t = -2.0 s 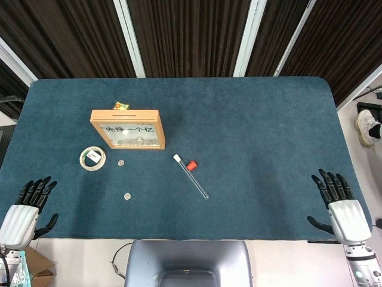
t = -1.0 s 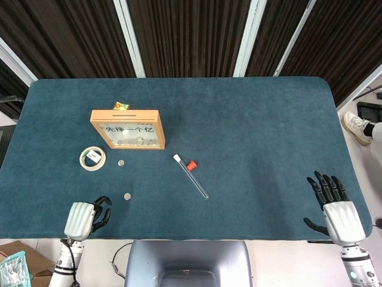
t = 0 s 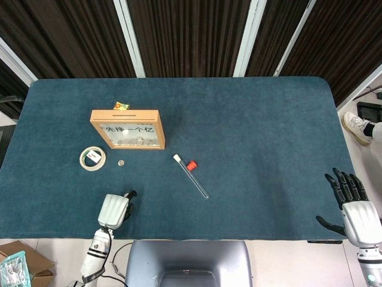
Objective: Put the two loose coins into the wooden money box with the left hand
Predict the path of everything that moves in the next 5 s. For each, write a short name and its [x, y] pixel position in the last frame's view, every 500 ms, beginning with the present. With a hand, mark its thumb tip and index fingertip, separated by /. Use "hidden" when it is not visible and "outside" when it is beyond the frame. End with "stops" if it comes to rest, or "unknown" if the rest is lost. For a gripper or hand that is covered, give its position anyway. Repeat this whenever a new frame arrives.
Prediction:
silver coin: [127, 196] [127, 196] [127, 196] [127, 196] [127, 196] [128, 196] [126, 197] [125, 198] [123, 194] [112, 168] [103, 131]
left robot hand: [132, 204]/[135, 195] [125, 202]/[128, 193] [124, 201]/[126, 194] [124, 200]/[127, 193] [126, 200]/[129, 194] [127, 200]/[130, 194] [126, 199]/[127, 195] [125, 199]/[126, 195] [123, 196]/[124, 191] [112, 170]/[112, 166] [103, 133]/[103, 129]

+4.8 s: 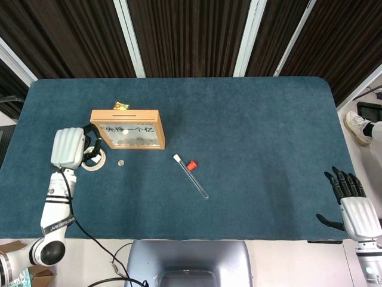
silver coin: [99, 138] [109, 121] [118, 108] [119, 112] [120, 113] [118, 114] hidden hidden hidden hidden hidden
left robot hand: [99, 140]/[98, 136] [109, 123]/[109, 119] [118, 110]/[117, 106] [119, 114]/[118, 110] [120, 114]/[119, 111] [118, 115]/[118, 110] [116, 122]/[118, 110] [103, 154]/[104, 139] [98, 181]/[100, 169] [112, 179]/[114, 169] [117, 171]/[118, 162]
right robot hand: [317, 215]/[325, 172] [322, 212]/[332, 169] [325, 209]/[337, 166] [324, 210]/[336, 167] [324, 210]/[335, 167] [323, 209]/[335, 167] [323, 211]/[334, 167] [319, 214]/[329, 170] stops

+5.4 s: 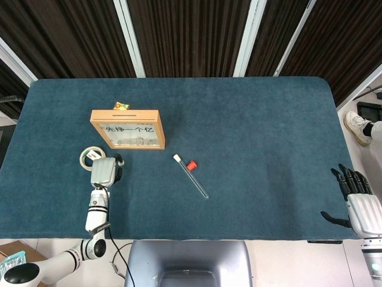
silver coin: [121, 163] [121, 163] [121, 163] [121, 163] [121, 163] [121, 163] [120, 163] [119, 163] [120, 162] [124, 159] [115, 139]
left robot hand: [121, 168]/[122, 161] [121, 166]/[121, 160] [123, 166]/[123, 159] [123, 166]/[123, 159] [122, 166]/[123, 159] [121, 165]/[122, 160] [120, 165]/[120, 160] [119, 165]/[119, 161] [120, 164]/[120, 160] [125, 160]/[125, 157] [115, 141]/[115, 137]
right robot hand: [321, 212]/[331, 169] [322, 213]/[332, 169] [321, 214]/[331, 170] [321, 214]/[330, 170] [321, 214]/[331, 170] [322, 213]/[332, 170] [323, 213]/[334, 169] [323, 214]/[334, 170] [322, 214]/[333, 171] [319, 215]/[329, 171] [315, 215]/[324, 171]

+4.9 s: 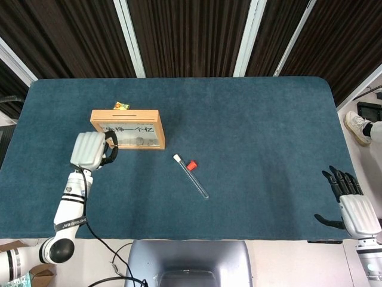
silver coin: [116, 145] [113, 112] [118, 109] [119, 110] [119, 111] [120, 112] [122, 112] [125, 115] [125, 113] [126, 113] [128, 112]
left robot hand: [116, 147]/[116, 143] [113, 114]/[113, 111] [118, 111]/[117, 107] [119, 112]/[118, 108] [119, 113]/[118, 109] [120, 114]/[119, 110] [122, 114]/[121, 110] [125, 117]/[124, 113] [125, 115]/[124, 111] [126, 115]/[126, 111] [128, 114]/[127, 110]
right robot hand: [315, 215]/[323, 172] [318, 212]/[327, 169] [319, 210]/[330, 167] [319, 209]/[331, 166] [316, 210]/[325, 167] [316, 210]/[326, 167] [318, 209]/[328, 166] [317, 210]/[326, 167] [318, 209]/[328, 167] stops

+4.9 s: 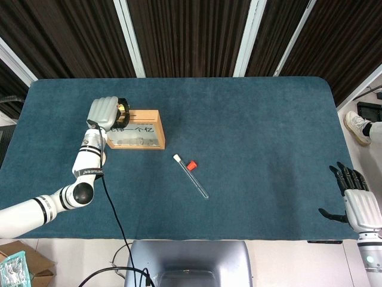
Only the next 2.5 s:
left robot hand: [128, 114]/[127, 111] [128, 113]/[128, 109] [128, 114]/[128, 111] [128, 115]/[128, 111] [127, 120]/[129, 110] [117, 138]/[122, 109]

